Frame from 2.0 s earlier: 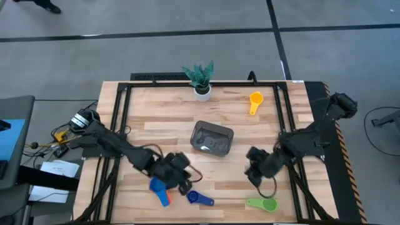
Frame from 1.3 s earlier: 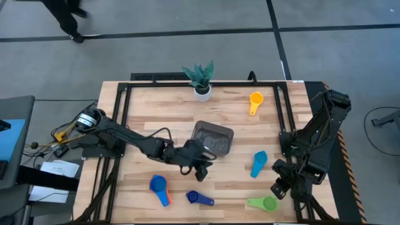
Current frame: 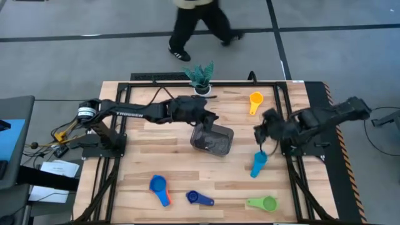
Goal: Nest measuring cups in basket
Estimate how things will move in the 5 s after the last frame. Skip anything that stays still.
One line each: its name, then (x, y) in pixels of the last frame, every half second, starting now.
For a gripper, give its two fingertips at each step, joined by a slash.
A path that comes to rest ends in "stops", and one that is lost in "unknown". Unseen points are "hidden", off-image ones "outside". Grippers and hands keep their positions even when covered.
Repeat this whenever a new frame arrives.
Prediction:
yellow measuring cup: (256, 102) (256, 102) (256, 102) (256, 102) (256, 102) (256, 102) (256, 102) (256, 102) (255, 102) (250, 104) (244, 109)
robot's left gripper: (216, 113)/(218, 115) (217, 93)/(219, 96) (238, 90)/(239, 93) (245, 96)/(247, 99) (244, 96)/(246, 99) (238, 101)/(240, 104) (231, 99)/(234, 102) (228, 88)/(230, 91) (224, 91)/(226, 95) (221, 93)/(223, 97) (225, 92)/(227, 95)
robot's right gripper: (253, 128)/(254, 127) (252, 102)/(257, 102) (256, 102)/(263, 103) (266, 101)/(273, 102) (265, 100)/(272, 100) (261, 103)/(267, 102) (254, 104)/(263, 103) (256, 98)/(264, 98) (260, 99)/(262, 99) (258, 100)/(258, 100) (249, 103)/(249, 103)

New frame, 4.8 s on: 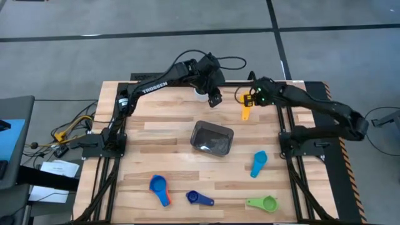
yellow measuring cup: (247, 104) (240, 113) (237, 118) (236, 120) (233, 114) (231, 109) (230, 107) (228, 109) (220, 113) (199, 137) (177, 164)
robot's left gripper: (220, 92)/(222, 96) (232, 96)/(234, 100) (233, 101)/(235, 106) (232, 106)/(234, 110) (232, 108)/(232, 109) (231, 106)/(231, 106) (230, 105)/(230, 105) (227, 108)/(227, 108) (221, 109)/(221, 109) (197, 132)/(197, 132) (176, 161)/(176, 161)
robot's right gripper: (252, 99)/(252, 99) (245, 107)/(245, 107) (241, 111)/(241, 111) (240, 113)/(240, 113) (239, 113)/(239, 113) (238, 108)/(238, 108) (238, 107)/(238, 107) (238, 107)/(238, 107) (237, 104)/(239, 103) (239, 103)/(241, 101) (239, 106)/(240, 105)

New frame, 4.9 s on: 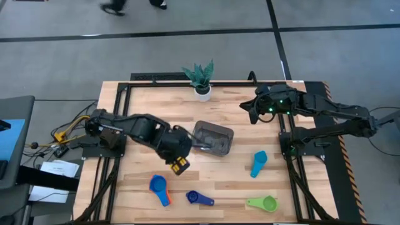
yellow measuring cup: (178, 162) (170, 173) (163, 184) (160, 188) stops
robot's left gripper: (178, 158)/(178, 158) (172, 171)/(172, 171) (158, 178)/(158, 178) (153, 183)/(153, 183) (151, 181)/(151, 181) (148, 174)/(149, 176) (157, 153)/(157, 156) (160, 154)/(162, 158) (161, 154)/(162, 157) (162, 153)/(163, 156) (162, 156)/(163, 159)
robot's right gripper: (239, 106)/(240, 104) (237, 108)/(239, 106) (229, 118)/(231, 117) (224, 123)/(226, 122) (223, 123)/(225, 123) (230, 141)/(235, 139) (256, 155)/(263, 154) (263, 156)/(269, 155) (265, 178)/(270, 176) (272, 203)/(277, 200) (272, 199)/(273, 198)

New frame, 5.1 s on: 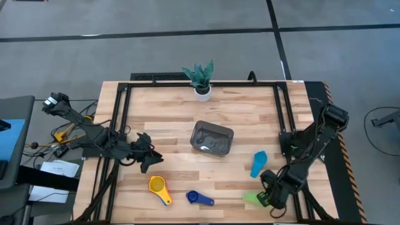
green measuring cup: (260, 199) (228, 171) (205, 164) (199, 161) (196, 158) (192, 155) (181, 151) (162, 171) (153, 186) stops
robot's left gripper: (163, 157)/(163, 160) (183, 156)/(183, 161) (202, 147)/(203, 154) (202, 150)/(203, 156) (199, 147)/(199, 151) (198, 147)/(198, 147) (185, 137)/(185, 137) (163, 163)/(163, 163) (156, 177)/(156, 177) (152, 179)/(155, 180) (142, 183)/(148, 187)
robot's right gripper: (270, 198)/(270, 197) (236, 171)/(237, 171) (217, 159)/(217, 159) (207, 156)/(208, 155) (205, 153)/(205, 153) (204, 153)/(204, 152) (211, 141)/(213, 138) (213, 131)/(217, 125) (211, 133)/(216, 128) (211, 139)/(216, 132) (211, 142)/(217, 135)

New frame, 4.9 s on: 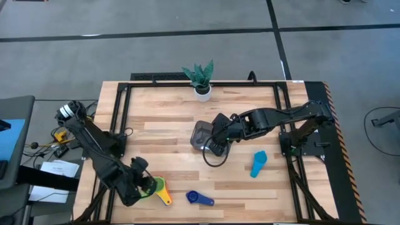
green measuring cup: (152, 187) (157, 188) (161, 188) stops
teal measuring cup: (259, 163) (259, 163) (259, 163) (259, 163) (259, 163) (259, 163) (258, 164) (246, 167) (211, 171) (178, 178) (164, 185)
robot's left gripper: (146, 181)/(152, 184) (135, 189)/(138, 192) (152, 198)/(155, 200) (155, 200)/(158, 202) (161, 184)/(164, 187) (170, 168)/(173, 171) (172, 166)/(175, 169) (168, 161)/(171, 164) (148, 151)/(151, 155) (142, 146)/(145, 149) (141, 143)/(144, 146)
robot's right gripper: (211, 141)/(217, 134) (212, 147)/(218, 141) (212, 148)/(218, 143) (221, 151)/(226, 145) (249, 161)/(256, 158) (260, 157)/(266, 156) (264, 156)/(270, 154) (254, 160)/(255, 159) (214, 160)/(214, 159) (172, 168)/(172, 168) (161, 177)/(161, 176)

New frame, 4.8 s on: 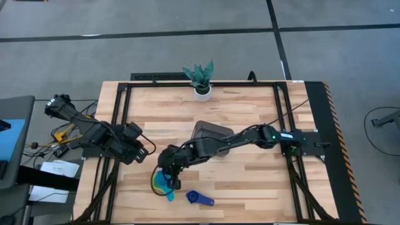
robot's right gripper: (163, 174)/(163, 174) (162, 177)/(162, 177) (162, 174)/(161, 173) (163, 176)/(163, 175) (161, 176)/(161, 174) (162, 179)/(162, 173) (161, 161)/(162, 153) (168, 162)/(168, 156) (172, 168)/(171, 163) (178, 180)/(178, 175) (176, 186)/(175, 182)

